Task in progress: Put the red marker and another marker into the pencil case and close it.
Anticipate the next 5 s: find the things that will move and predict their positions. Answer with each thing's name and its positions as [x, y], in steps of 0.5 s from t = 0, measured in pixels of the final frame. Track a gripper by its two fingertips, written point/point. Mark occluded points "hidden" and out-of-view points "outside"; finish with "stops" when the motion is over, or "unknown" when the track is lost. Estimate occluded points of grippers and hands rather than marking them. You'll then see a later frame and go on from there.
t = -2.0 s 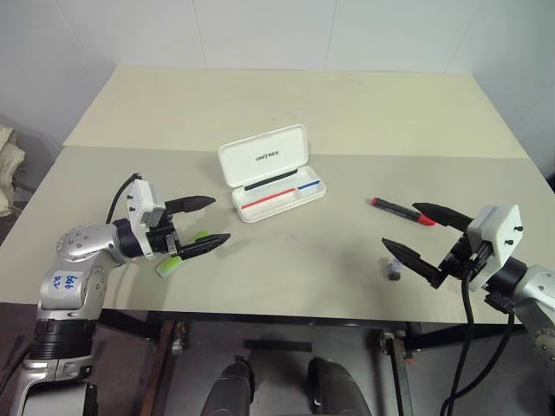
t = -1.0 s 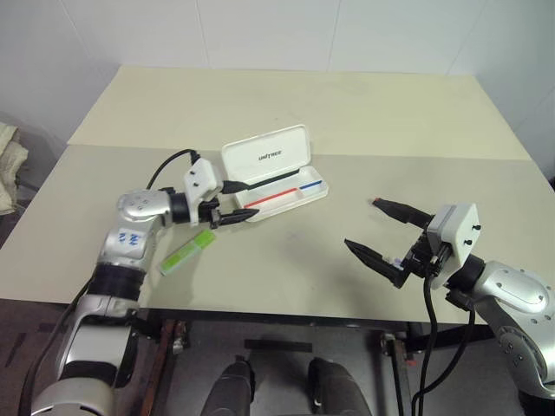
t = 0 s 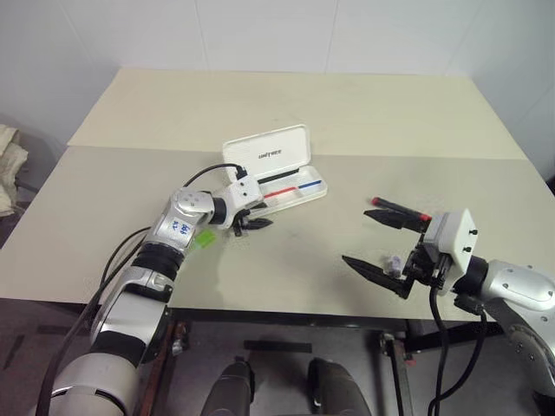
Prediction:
white pencil case: [271, 173] [280, 172] [291, 188] [297, 203] [301, 211] [298, 211] [293, 211] [290, 211] stops
red and black marker: [403, 211] [408, 213] [408, 213] [408, 213] [408, 213] [405, 212] [400, 209] [397, 209] [397, 213] [396, 217] [356, 220]
green highlighter: [186, 252] [188, 251] hidden hidden hidden [186, 253] [181, 256] [180, 257] [179, 257] [173, 260] [173, 259]
left gripper: [267, 205]/[273, 222] [271, 209]/[274, 216] [276, 224]/[277, 239] [280, 236]/[279, 263] [283, 239]/[281, 278] [277, 220]/[276, 262] [260, 196]/[260, 241] [249, 183]/[250, 229] [239, 186]/[243, 231] [222, 197]/[229, 236] [220, 201]/[228, 240]
right gripper: [363, 212]/[342, 256] [369, 205]/[344, 250] [367, 205]/[343, 249] [365, 205]/[340, 249] [366, 203]/[342, 247] [400, 199]/[376, 235] [426, 197]/[403, 222] [399, 198]/[385, 219] [394, 208]/[389, 216] [392, 209]/[388, 220] [352, 208]/[348, 225]

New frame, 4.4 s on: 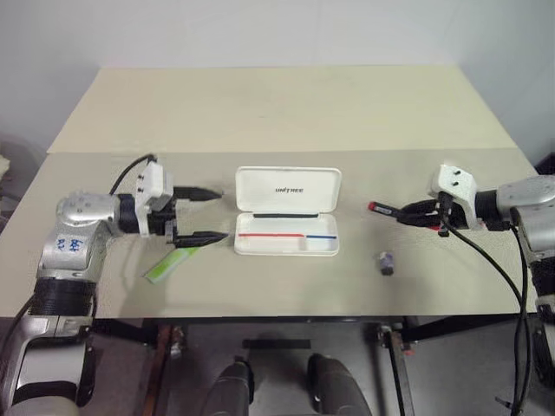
white pencil case: [287, 211] [287, 212] [287, 212] [287, 213] [291, 214] [294, 214] [294, 214] [300, 215] stops
red and black marker: [404, 216] [364, 219] [324, 223] [291, 226] [295, 224] [299, 223] [299, 223] [305, 224] stops
green highlighter: [173, 260] [173, 259] [173, 258] [173, 257] [177, 255] [180, 253] [182, 252] [189, 245] [235, 230] [273, 238] [280, 244]
small eraser in a purple sleeve: [385, 263] [385, 263] [384, 262] [384, 262] [388, 263] [391, 265] [391, 265] [395, 267] stops
left gripper: [222, 196]/[229, 235] [220, 201]/[228, 239] [219, 205]/[227, 243] [218, 209]/[226, 246] [198, 221]/[212, 255] [179, 233]/[198, 264] [181, 243]/[197, 259] [190, 237]/[202, 248] [238, 222]/[244, 237] [279, 229]/[279, 249] [292, 229]/[284, 260]
right gripper: [401, 210]/[396, 219] [360, 208]/[356, 224] [319, 206]/[316, 229] [281, 200]/[277, 237] [317, 209]/[311, 250] [352, 218]/[344, 263] [366, 213]/[355, 260] [368, 206]/[354, 253] [370, 210]/[354, 255] [377, 216]/[355, 260] [381, 214]/[355, 257]

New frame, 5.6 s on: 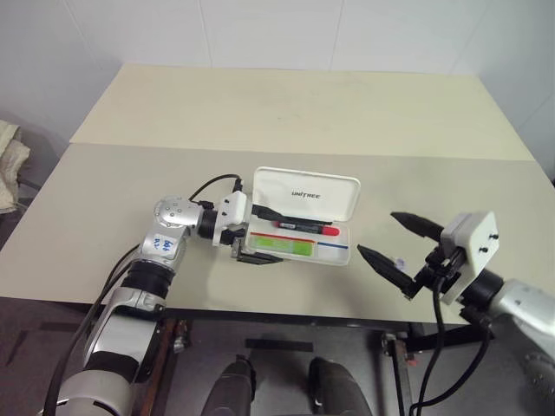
small eraser in a purple sleeve: [396, 268] [396, 268] [395, 266] [391, 263] [361, 257] [331, 252] [323, 252] stops
left gripper: [283, 218]/[283, 260] [260, 209]/[257, 253] [262, 206]/[258, 250] [259, 203]/[258, 247] [254, 206]/[253, 250] [248, 209]/[248, 252] [246, 209]/[248, 252] [246, 209]/[248, 252] [244, 203]/[246, 236] [246, 189]/[248, 211] [248, 175]/[249, 186]
right gripper: [390, 214]/[357, 246] [404, 253]/[364, 265] [414, 260]/[377, 260] [396, 258]/[384, 257] [359, 251]/[350, 257] [321, 244]/[317, 257] [314, 234]/[309, 267] [328, 221]/[317, 260] [358, 211]/[340, 249] [375, 206]/[354, 244] [392, 201]/[368, 239]

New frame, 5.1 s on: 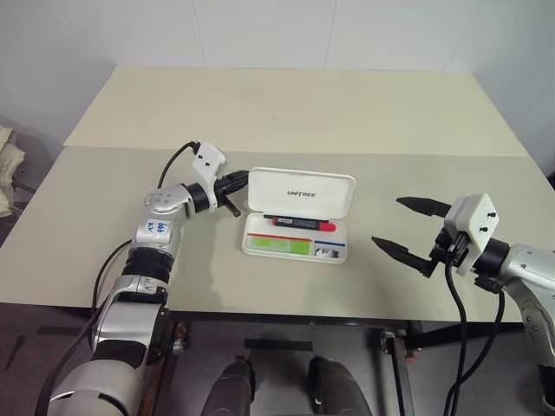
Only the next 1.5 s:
white pencil case: [297, 215] [299, 222] [298, 231] [297, 237]
left gripper: [248, 172]/[250, 179] [263, 190]/[265, 195] [282, 211]/[283, 215] [291, 222]/[293, 225]
right gripper: [396, 199]/[372, 237] [395, 200]/[369, 237] [393, 202]/[364, 238] [391, 204]/[360, 239]

